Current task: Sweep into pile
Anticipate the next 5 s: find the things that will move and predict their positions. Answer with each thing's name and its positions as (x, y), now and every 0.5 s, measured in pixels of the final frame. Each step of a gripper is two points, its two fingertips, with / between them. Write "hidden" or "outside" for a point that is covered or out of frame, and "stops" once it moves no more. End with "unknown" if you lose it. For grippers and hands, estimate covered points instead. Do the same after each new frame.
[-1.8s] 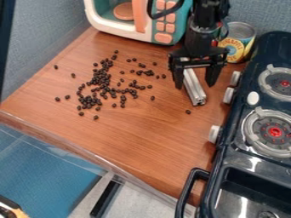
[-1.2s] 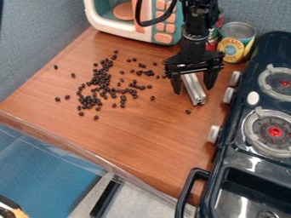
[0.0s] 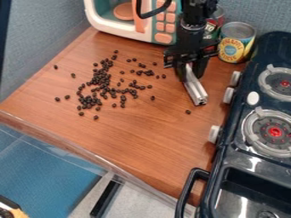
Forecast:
silver metal bar: (191, 81) (191, 81) (190, 80) (182, 66) (167, 53) (156, 51) (149, 47) (142, 46) (141, 49) (140, 49) (138, 51)
black robot gripper: (183, 81)/(198, 78) (183, 88)/(201, 83) (185, 87)/(199, 83) (178, 73)/(192, 67) (165, 61)/(178, 52) (156, 58)/(166, 48) (150, 52)/(159, 42) (145, 51)/(152, 40) (143, 54)/(150, 44) (144, 55)/(149, 45) (143, 57)/(149, 46)

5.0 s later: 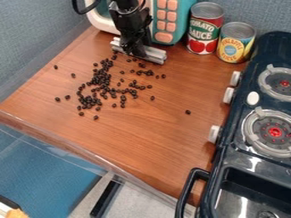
silver metal bar: (138, 51) (137, 55) (131, 62) (122, 69) (107, 77) (99, 84) (91, 89) (89, 90) (131, 62) (189, 59) (215, 71)
black beans: (109, 86) (109, 86) (108, 87) (106, 89) (101, 94) (96, 98) (92, 103) (89, 107) stops
black robot gripper: (143, 57)/(149, 46) (142, 62)/(148, 51) (136, 69)/(143, 57) (127, 77)/(134, 65) (112, 86)/(120, 74) (104, 92)/(112, 80) (98, 97)/(105, 85) (94, 96)/(102, 85) (134, 68)/(142, 57) (188, 64)/(198, 54) (211, 77)/(225, 68)

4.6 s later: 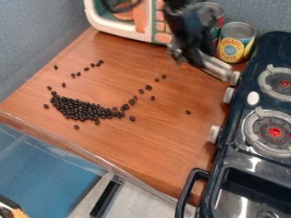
silver metal bar: (201, 62) (211, 72) (192, 77) (175, 82) (159, 89) (135, 94) (110, 96) (107, 85) (133, 53) (110, 47) (101, 55)
black beans: (89, 107) (89, 107) (89, 107) (89, 107) (88, 107) (87, 108) (83, 110) stops
black robot gripper: (200, 67)/(211, 56) (207, 78)/(221, 69) (189, 83)/(202, 75) (171, 88)/(185, 80) (155, 95)/(169, 88) (130, 100)/(144, 93) (106, 102)/(119, 95) (103, 91)/(117, 84) (133, 59)/(143, 49) (114, 51)/(121, 41) (105, 60)/(112, 49)

